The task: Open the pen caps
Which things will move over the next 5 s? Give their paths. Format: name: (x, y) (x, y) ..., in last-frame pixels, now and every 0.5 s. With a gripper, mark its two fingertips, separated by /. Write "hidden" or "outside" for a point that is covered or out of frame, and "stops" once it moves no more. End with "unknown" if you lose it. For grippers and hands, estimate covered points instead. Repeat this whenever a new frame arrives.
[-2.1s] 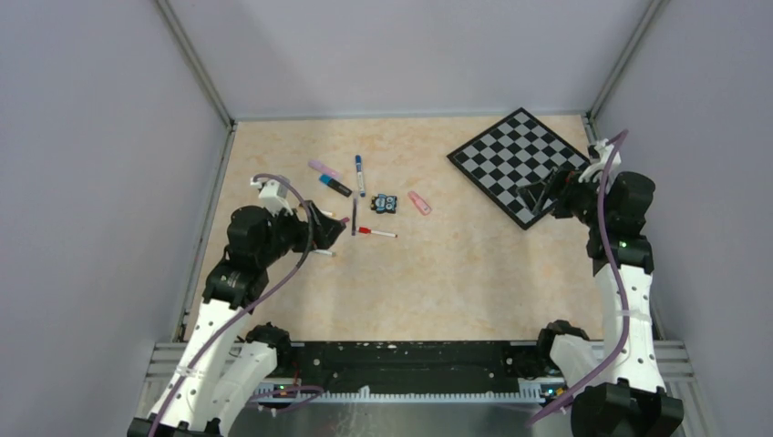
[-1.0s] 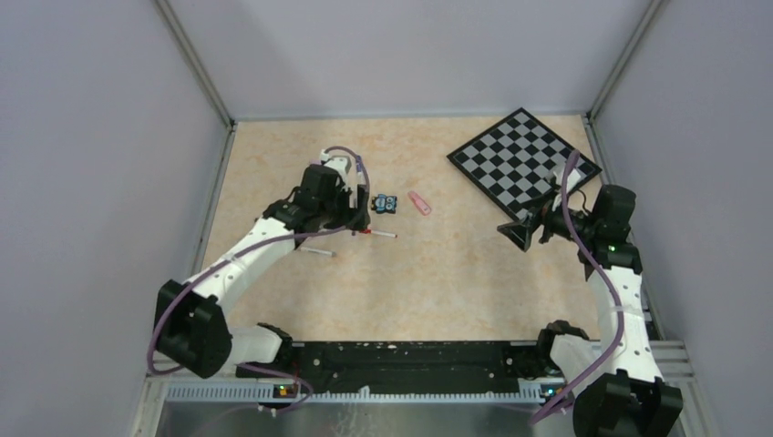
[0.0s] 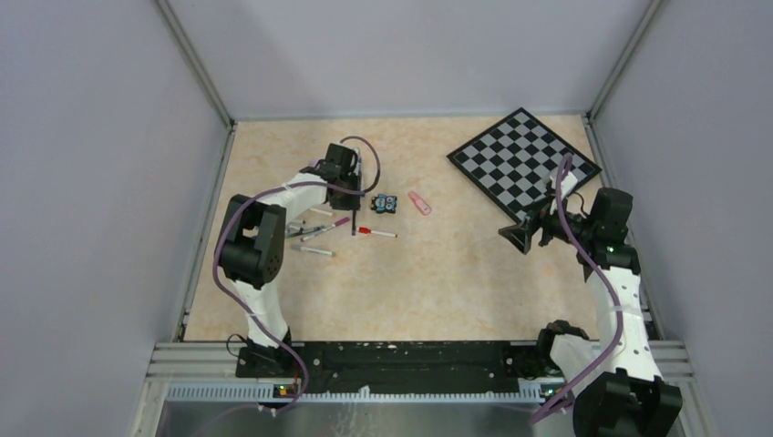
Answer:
dark purple pen: (354, 216) (353, 216) (353, 216) (357, 224) (384, 240) (422, 246) (439, 241) (443, 242) (442, 251) stops
clear pen cap: hidden hidden hidden hidden (385, 220) (419, 224) (434, 218) (434, 220) (432, 228) (433, 233) (425, 232)
robot's left gripper: (350, 208)/(358, 208) (353, 211)/(356, 211) (355, 211)/(355, 211) (354, 205)/(354, 205) (384, 236)/(384, 236) (423, 237)/(423, 237) (441, 234)/(441, 234) (440, 232)/(446, 233) (422, 223)/(437, 237) (438, 234)/(443, 241) (441, 236)/(441, 236)
robot's right gripper: (499, 229)/(521, 208) (500, 229)/(521, 208) (499, 229)/(520, 209) (495, 232)/(514, 210) (478, 245)/(484, 225) (453, 257)/(454, 238) (440, 254)/(444, 241) (440, 251)/(440, 251) (442, 267)/(442, 267) stops

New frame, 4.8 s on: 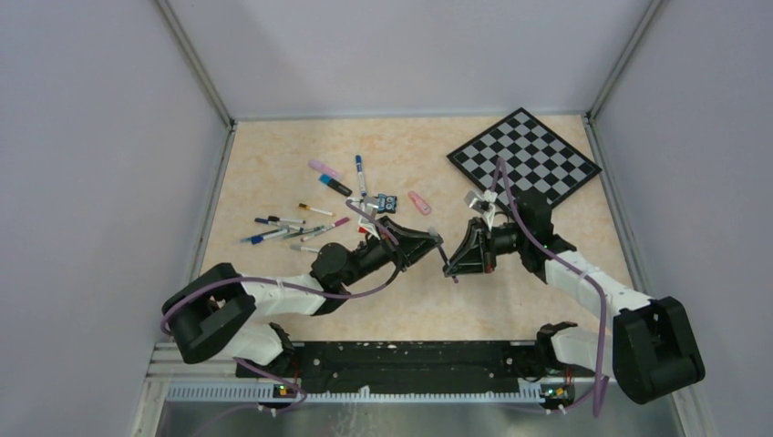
dark purple pen: (444, 256) (453, 249) (461, 242) (467, 240) (468, 245) (469, 250) stops
clear pen cap: (434, 234) (409, 227) (385, 219) (370, 215) hidden hidden hidden (354, 274) stops
robot's left gripper: (442, 237)/(442, 237) (427, 215)/(427, 215) (379, 163)/(379, 163) (371, 242)/(371, 242) (360, 273)/(360, 273) (354, 277)/(354, 277) (352, 276)/(355, 275) (343, 277)/(357, 270) (352, 245)/(381, 241) (356, 230)/(380, 208) (352, 234)/(365, 219)
robot's right gripper: (443, 271)/(442, 270) (437, 260)/(436, 259) (442, 258)/(442, 258) (470, 250)/(471, 249) (474, 253)/(476, 251) (475, 254)/(478, 252) (474, 254)/(479, 252) (472, 256)/(479, 251) (465, 252)/(478, 239) stops

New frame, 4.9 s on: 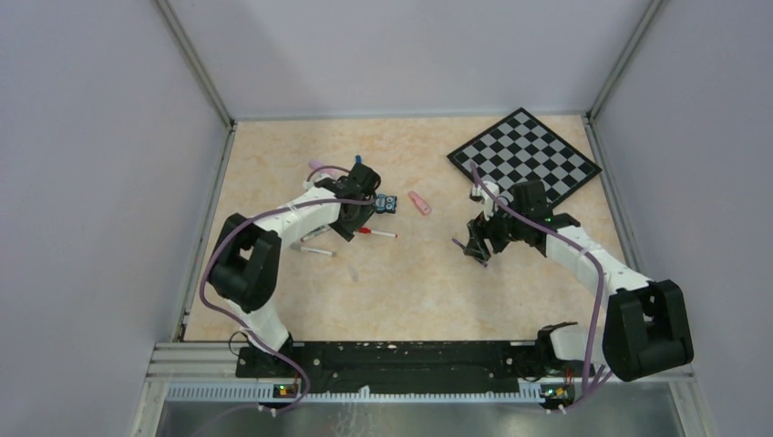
white marker with red tip: (379, 233) (379, 233) (376, 237) (373, 241) (399, 258) (432, 251) (443, 245) (447, 244) (446, 244) (440, 227) (436, 222)
red marker cap: (365, 231) (365, 233) (364, 232) (364, 231) (393, 242) (426, 233) (437, 228) (441, 228) (440, 228) (431, 212) (422, 207)
robot's left gripper: (352, 234)/(366, 217) (355, 238)/(365, 226) (362, 234)/(364, 232) (362, 231)/(363, 230) (392, 241)/(393, 241) (433, 232)/(433, 231) (442, 225)/(443, 225) (442, 225)/(446, 224) (444, 222)/(444, 222) (432, 200)/(432, 200) (422, 195)/(422, 195)
robot's right gripper: (465, 251)/(478, 236) (465, 251)/(478, 236) (465, 250)/(478, 236) (460, 257)/(469, 241) (450, 269)/(451, 250) (444, 254)/(447, 245) (441, 250)/(441, 250) (441, 253)/(441, 252) (440, 252)/(441, 252) (435, 232)/(435, 231) (432, 225)/(432, 224)

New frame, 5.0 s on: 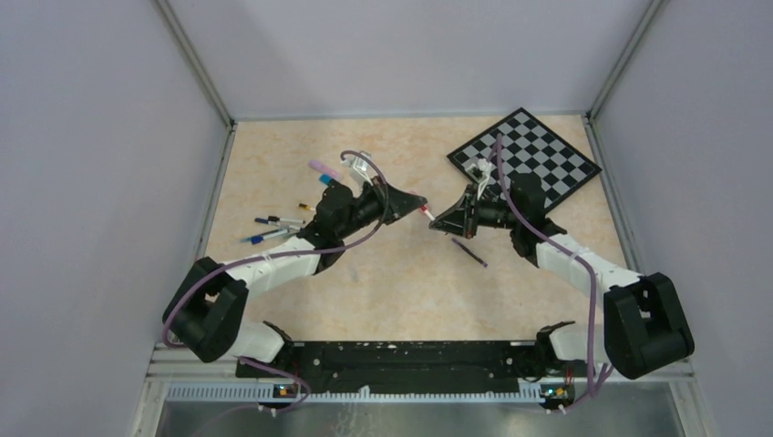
white marker with red tip: (436, 222) (447, 245) (470, 247) (483, 246) (476, 251) stops
red marker cap: (422, 206) (363, 151) (358, 203) (363, 263) (363, 273) stops
robot's left gripper: (421, 195)/(421, 195) (346, 129)/(346, 129) (364, 193)/(364, 193) (364, 260)/(364, 260) (366, 274)/(366, 274) (365, 271)/(366, 271) (361, 268)/(365, 267) (358, 259)/(365, 259) (340, 234)/(369, 235) (340, 248)/(369, 242) (316, 262)/(338, 245)
robot's right gripper: (432, 224)/(432, 224) (437, 260)/(438, 260) (477, 239)/(477, 239) (481, 249)/(483, 247) (479, 253)/(485, 249) (478, 248)/(484, 243) (477, 246)/(483, 241) (477, 246)/(483, 241) (472, 244)/(478, 237) stops

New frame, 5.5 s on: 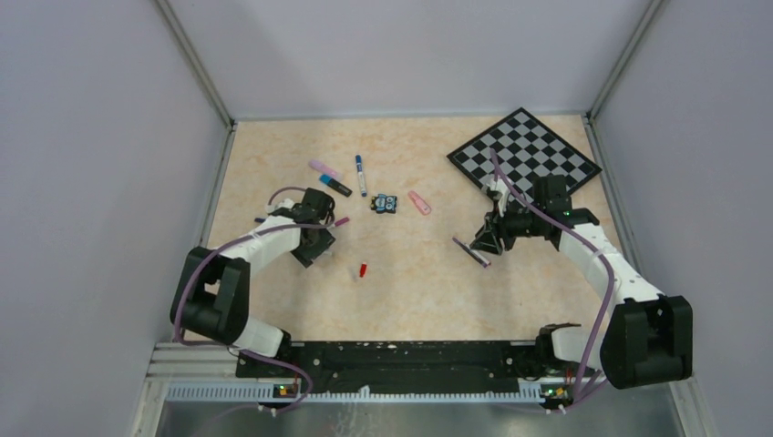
white marker with peach end: (314, 251) (310, 251) (307, 257) (322, 255) (369, 240) (415, 225) (439, 226) (449, 226) (448, 233) (447, 241) (447, 246)
grey marker cap: hidden hidden hidden hidden hidden (412, 205) (436, 205) (445, 206) (444, 214) (442, 223) (441, 228)
robot's left gripper: (311, 261)/(324, 248) (310, 258)/(318, 251) (308, 259)/(309, 259) (311, 255)/(312, 254) (364, 240)/(364, 240) (418, 229)/(418, 229) (442, 230)/(442, 231) (452, 232)/(452, 232) (430, 219)/(447, 231) (428, 222)/(441, 233) (445, 223)/(450, 229)
robot's right gripper: (471, 245)/(475, 236) (471, 245)/(475, 236) (471, 245)/(475, 236) (470, 246)/(474, 237) (461, 254)/(462, 244) (449, 259)/(448, 244) (445, 255)/(445, 244) (444, 244)/(444, 242) (446, 253)/(446, 252) (448, 264)/(447, 263) (446, 266)/(445, 265)

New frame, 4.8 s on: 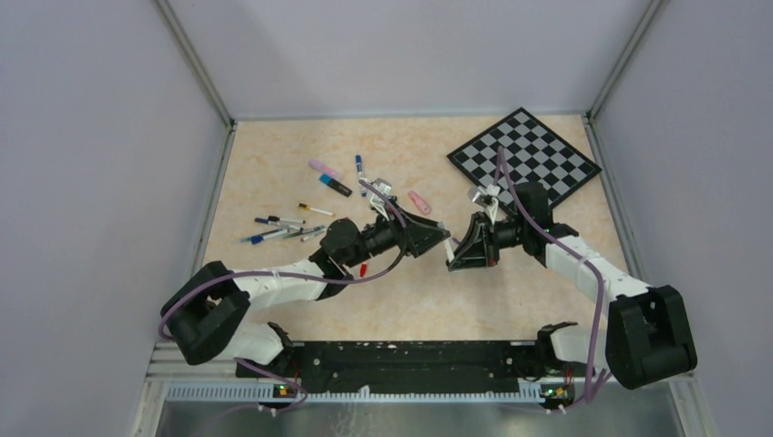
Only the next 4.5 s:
white marker with peach end: (447, 246) (447, 247) (447, 247) (446, 246) (444, 242) (443, 239) (451, 233) (465, 231) (481, 239) (476, 241)
robot's left gripper: (441, 224)/(449, 231) (448, 226)/(448, 226) (448, 226)/(449, 227) (448, 226)/(449, 228) (449, 228)/(451, 230) (448, 222)/(448, 222) (387, 127)/(387, 127) (375, 212)/(375, 212) (383, 259)/(383, 259) (388, 274)/(388, 274)
robot's right gripper: (446, 265)/(446, 264) (445, 266)/(445, 265) (445, 267)/(445, 266) (446, 267)/(445, 266) (445, 267)/(445, 266) (444, 264)/(444, 263) (441, 264)/(440, 264) (479, 237)/(480, 236) (487, 251)/(490, 249) (485, 252)/(491, 247)

